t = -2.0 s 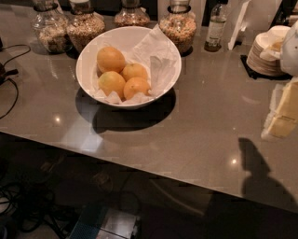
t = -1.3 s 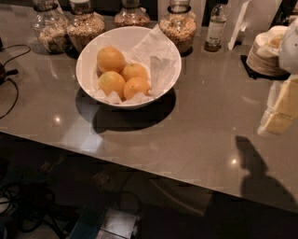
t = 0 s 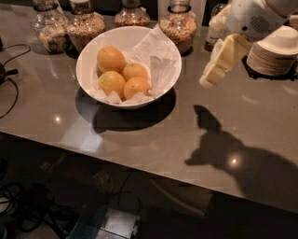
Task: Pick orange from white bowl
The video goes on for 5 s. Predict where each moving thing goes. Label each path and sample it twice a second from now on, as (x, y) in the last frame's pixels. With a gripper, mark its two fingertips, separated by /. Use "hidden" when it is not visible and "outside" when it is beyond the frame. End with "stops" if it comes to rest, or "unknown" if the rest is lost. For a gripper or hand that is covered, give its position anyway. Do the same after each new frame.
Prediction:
robot gripper with yellow fingers: (205, 84)/(212, 24) (178, 68)/(187, 14) (152, 56)/(167, 7) (139, 56)/(156, 14) (123, 57)/(143, 22) (109, 60)/(132, 28) (97, 67)/(121, 36) (102, 66)/(122, 45) (105, 67)/(124, 50) (105, 67)/(124, 50) (99, 66)/(126, 52)

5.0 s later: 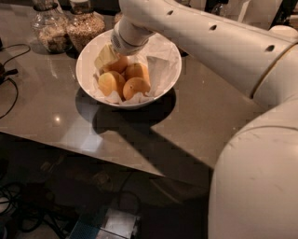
orange: (114, 60) (116, 60) (119, 61) (125, 60) (130, 60) (130, 61) (128, 64) stops
orange: (137, 76) (139, 76) (141, 76) (144, 78) stops
robot gripper with yellow fingers: (99, 66)/(126, 52) (101, 65)/(129, 53) (105, 64)/(131, 54) (112, 63)/(136, 53) (118, 63)/(142, 51) (119, 63)/(141, 50) (117, 66)/(136, 50) (121, 68)/(137, 49) (128, 66)/(142, 46) (139, 54)/(158, 38) (135, 54)/(157, 37)

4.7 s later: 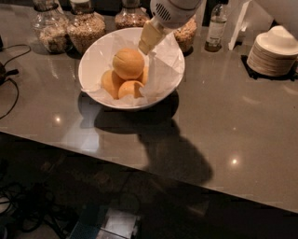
orange: (128, 63) (128, 63) (128, 63) (128, 63) (128, 63) (129, 64) (130, 60) (136, 49) (150, 28) (160, 22) (173, 41)
robot gripper with yellow fingers: (143, 50)/(163, 35) (131, 56)/(154, 39) (119, 60)/(145, 43) (112, 63)/(141, 48) (111, 69)/(140, 53) (109, 75)/(139, 57) (114, 71)/(141, 55) (123, 58)/(144, 44) (138, 39)/(151, 21) (148, 36)/(159, 13) (163, 57)/(171, 29)

